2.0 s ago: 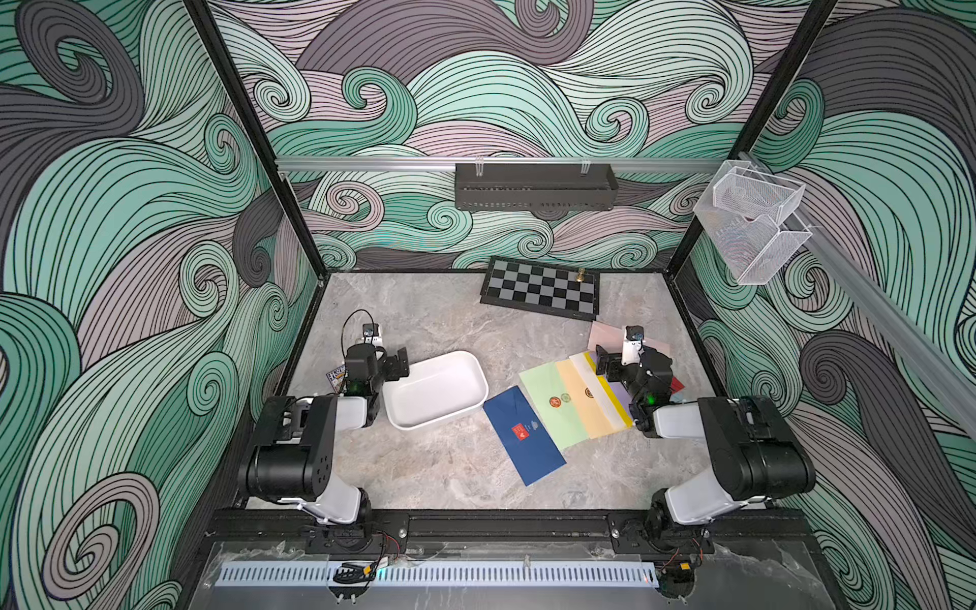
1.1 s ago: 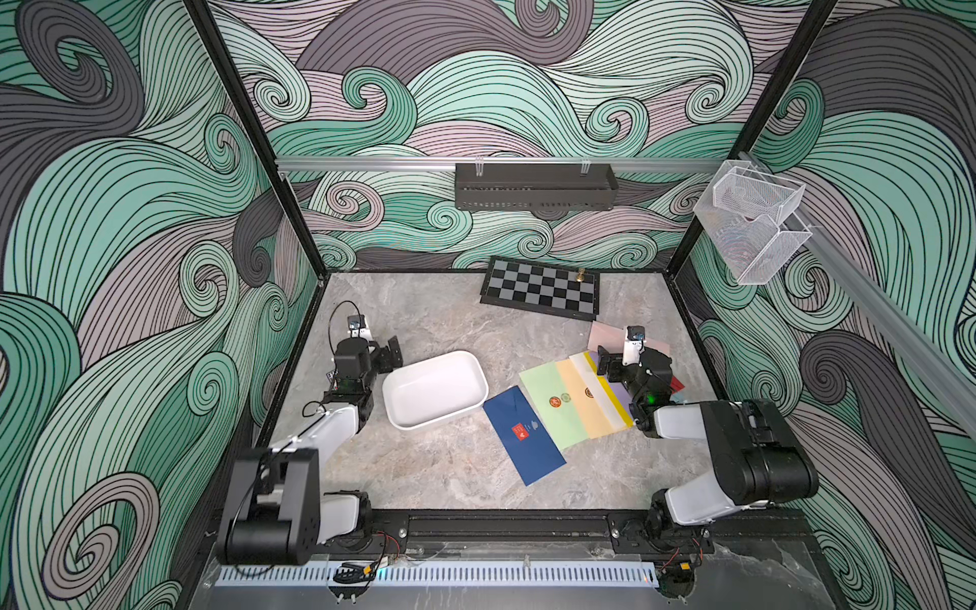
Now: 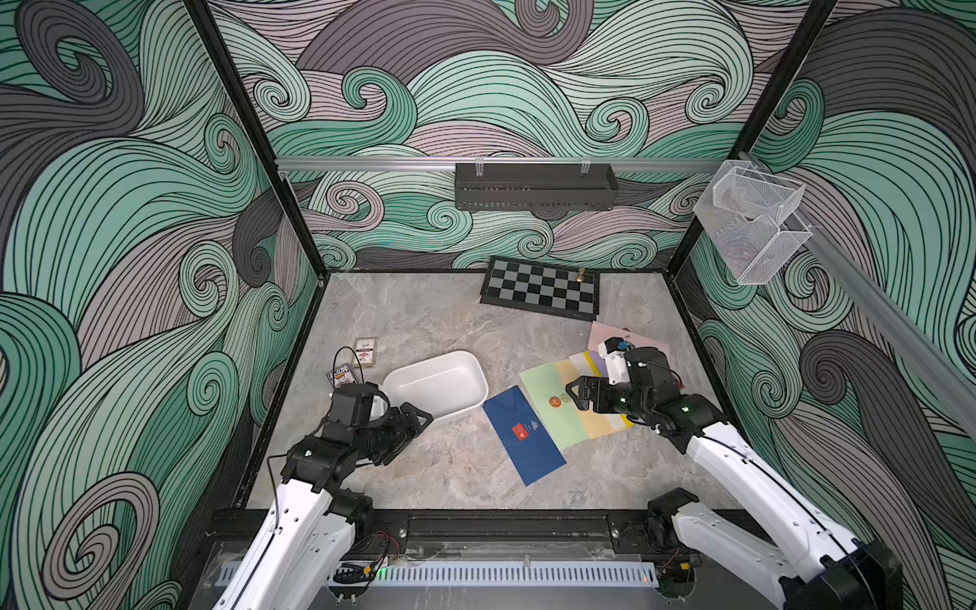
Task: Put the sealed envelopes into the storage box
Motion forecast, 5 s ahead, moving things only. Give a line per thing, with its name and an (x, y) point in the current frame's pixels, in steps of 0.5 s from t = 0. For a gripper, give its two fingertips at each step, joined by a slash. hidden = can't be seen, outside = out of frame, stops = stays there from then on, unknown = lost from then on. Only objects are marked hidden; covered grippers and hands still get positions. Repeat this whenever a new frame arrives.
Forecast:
white storage box: (435, 389) (435, 389) (438, 374) (441, 363) stops
dark blue envelope with red seal: (523, 435) (523, 435) (523, 435) (523, 435) (523, 435) (519, 440) (502, 460) (497, 463) (496, 454) (494, 442) (492, 436)
robot's left gripper: (412, 439)/(433, 419) (423, 434)/(444, 414) (430, 392)/(452, 376) (419, 413)/(443, 398) (424, 426)/(447, 411) (425, 431)/(447, 416) (425, 433)/(447, 417) (462, 437)/(473, 431) (462, 437)/(474, 431) (451, 452)/(464, 445) (460, 458)/(473, 450)
robot's right gripper: (567, 390)/(597, 391) (566, 389)/(598, 387) (553, 399)/(579, 399) (503, 432)/(526, 432) (486, 473)/(507, 464) (496, 431)/(517, 427) (468, 472)/(486, 460) (513, 484)/(534, 479) (513, 464)/(533, 465) (501, 422)/(520, 419) (495, 424)/(512, 417)

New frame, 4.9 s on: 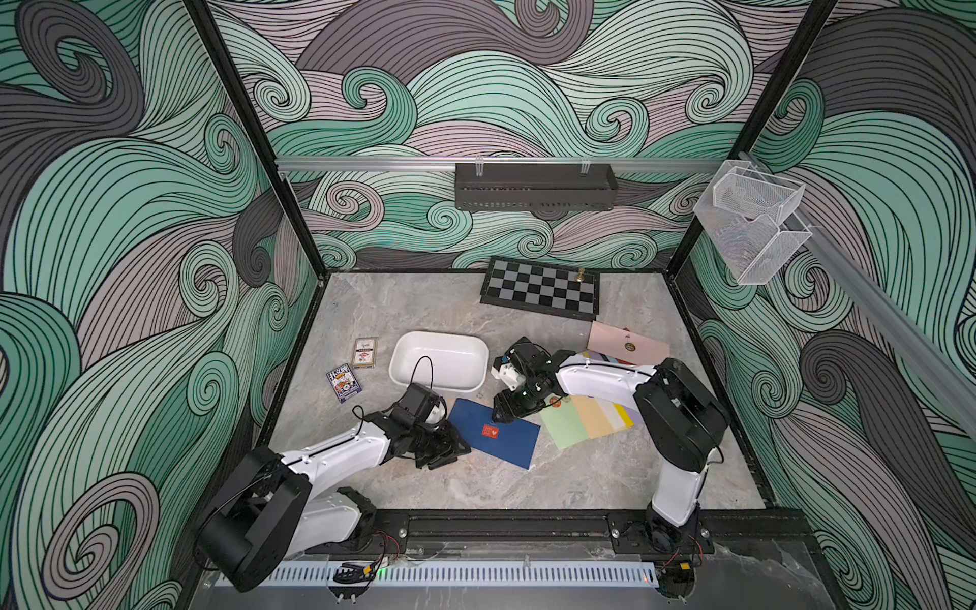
robot's left gripper: (457, 458)/(470, 450) (462, 449)/(477, 440) (457, 450)/(474, 441) (459, 450)/(476, 441) (460, 450)/(476, 441) (461, 450)/(478, 441) (462, 449)/(479, 440) (460, 445)/(477, 436) (458, 433)/(475, 423) (461, 430)/(477, 421) (466, 467)/(481, 460)
robot's right gripper: (496, 421)/(513, 414) (492, 457)/(510, 449) (495, 440)/(515, 433) (486, 445)/(505, 441) (495, 441)/(515, 437) (490, 448)/(509, 445) (486, 440)/(504, 440) (484, 418)/(502, 414) (479, 415)/(497, 412) (475, 418)/(491, 420) (508, 432)/(525, 432)

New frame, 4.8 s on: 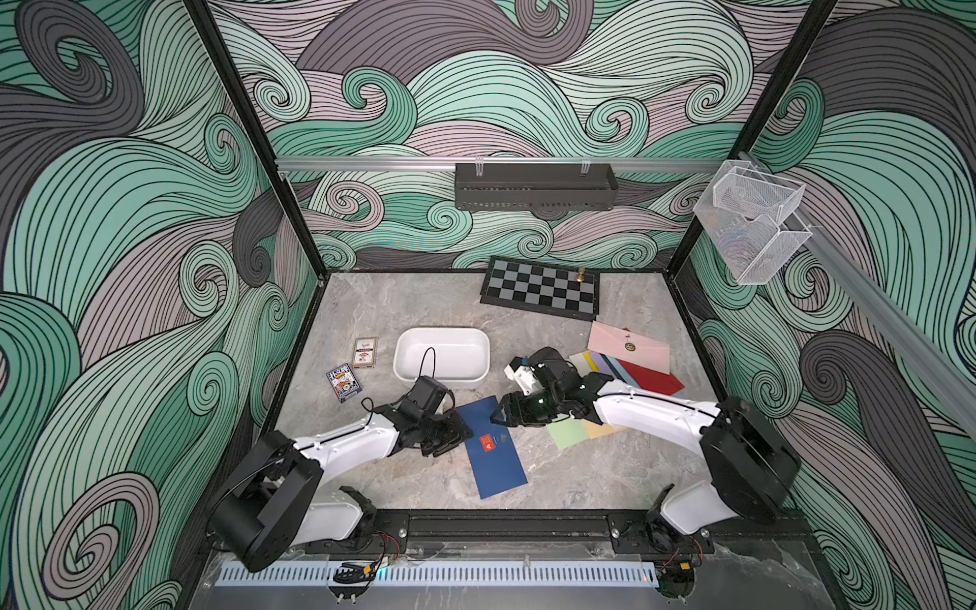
dark blue envelope with red seal: (491, 447) (502, 444) (507, 440) (505, 438) (498, 439) (496, 438) (500, 439) (500, 439) (494, 429) (490, 426) (493, 435)
robot's left gripper: (458, 444)/(473, 436) (485, 486)/(501, 481) (531, 475)/(550, 473) (508, 457)/(532, 461) (441, 428)/(464, 421) (451, 433)/(472, 426) (453, 438)/(474, 430) (454, 438)/(474, 430) (458, 438)/(478, 429) (450, 438)/(472, 429) (455, 460)/(474, 452)
robot's right gripper: (493, 422)/(509, 422) (512, 434)/(531, 435) (482, 408)/(498, 409) (484, 391)/(499, 390) (534, 440)/(555, 443) (522, 437)/(542, 442) (512, 427)/(531, 433) (529, 434)/(550, 439) (506, 426)/(524, 432) (509, 429)/(528, 433) (498, 413)/(517, 410)

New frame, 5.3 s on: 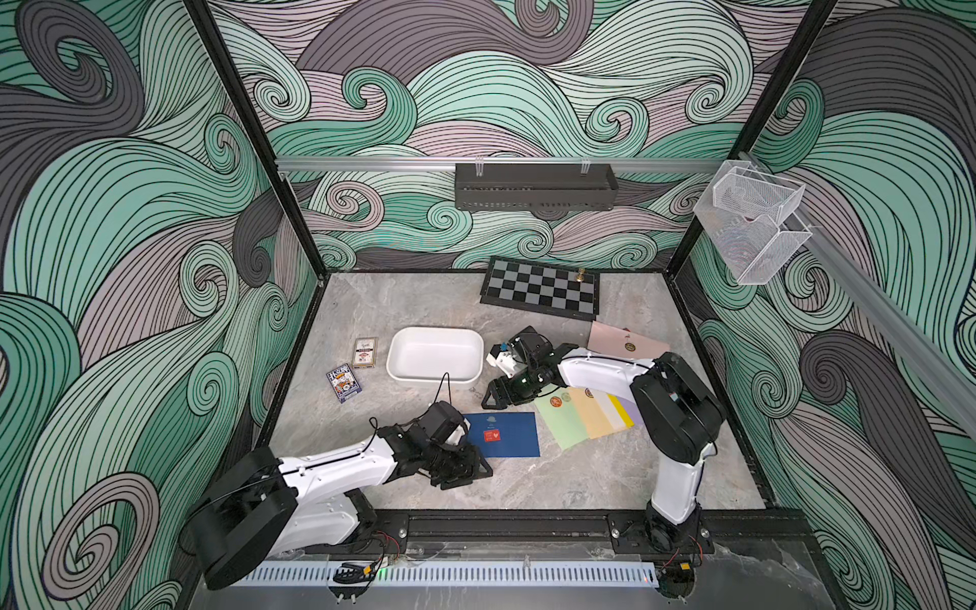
dark blue envelope with red seal: (493, 435) (503, 447) (502, 450) (501, 450) (499, 451) (502, 448) (503, 444) (504, 430) (505, 416) (499, 387) (476, 338)
robot's left gripper: (472, 480)/(492, 473) (483, 462)/(504, 454) (472, 449)/(493, 440) (476, 454)/(495, 444) (477, 453)/(496, 443) (482, 450)/(500, 440) (486, 448)/(502, 440) (496, 432)/(497, 432) (490, 411)/(491, 411) (489, 410)/(494, 411) (408, 430)/(438, 420)
robot's right gripper: (485, 407)/(502, 403) (498, 431)/(515, 426) (506, 441)/(524, 440) (500, 439)/(519, 441) (498, 440)/(515, 444) (506, 432)/(523, 435) (507, 435)/(522, 439) (509, 431)/(525, 435) (517, 410)/(522, 405) (516, 411)/(516, 411) (479, 339)/(480, 339)

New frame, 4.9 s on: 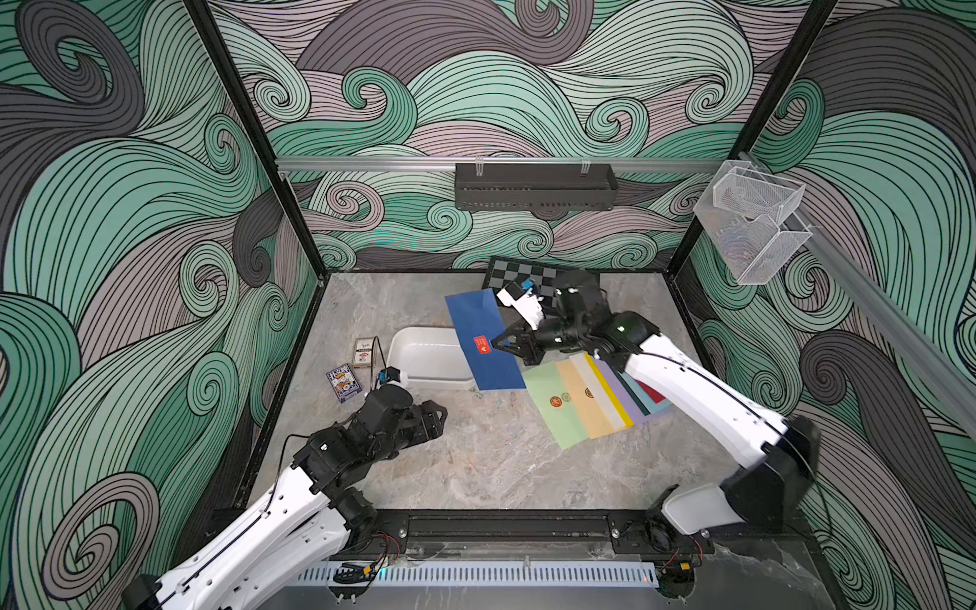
white storage box: (436, 355) (436, 355) (436, 355) (436, 356) (435, 357) (435, 357) (437, 359) (444, 368) stops
dark blue envelope with red seal: (485, 342) (442, 322) (438, 345) (437, 352) (435, 357) (436, 352) (439, 357) (440, 374) (446, 375) stops
robot's left gripper: (418, 421)/(447, 411) (401, 447)/(430, 437) (405, 450)/(433, 438) (408, 450)/(436, 439) stops
robot's right gripper: (493, 348)/(493, 348) (448, 327)/(448, 327) (444, 347)/(444, 346) (444, 355)/(444, 354) (439, 352)/(439, 346) (440, 353)/(440, 352) (442, 354)/(442, 354) (443, 376)/(443, 376) (448, 370)/(448, 370) (446, 377)/(451, 361) (442, 364)/(443, 360)

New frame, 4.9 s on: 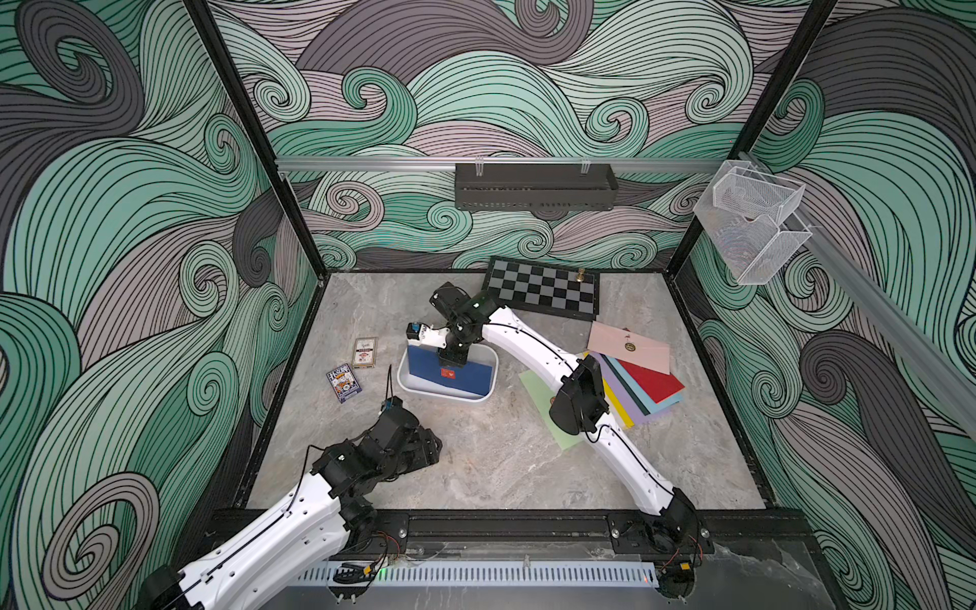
light green envelope with seal: (557, 404) (557, 404) (557, 404) (557, 404) (557, 404) (557, 404) (556, 405) (547, 417) (529, 438) (521, 443) (515, 446)
robot's left gripper: (413, 454)/(441, 444) (414, 455)/(441, 445) (415, 454)/(442, 444) (415, 454)/(443, 444) (415, 454)/(443, 444) (418, 452)/(445, 443) (425, 455)/(451, 447) (426, 457)/(453, 449) (430, 458)/(456, 450) (437, 460)/(462, 452) (468, 462)/(484, 457)
robot's right gripper: (443, 365)/(444, 360) (441, 362)/(442, 359) (447, 350)/(447, 349) (446, 356)/(451, 345) (448, 346)/(456, 332) (498, 356)/(512, 345) (542, 420)/(557, 416) (517, 446)/(530, 442) (523, 435)/(536, 433) (504, 458)/(518, 455) (527, 445)/(542, 445)

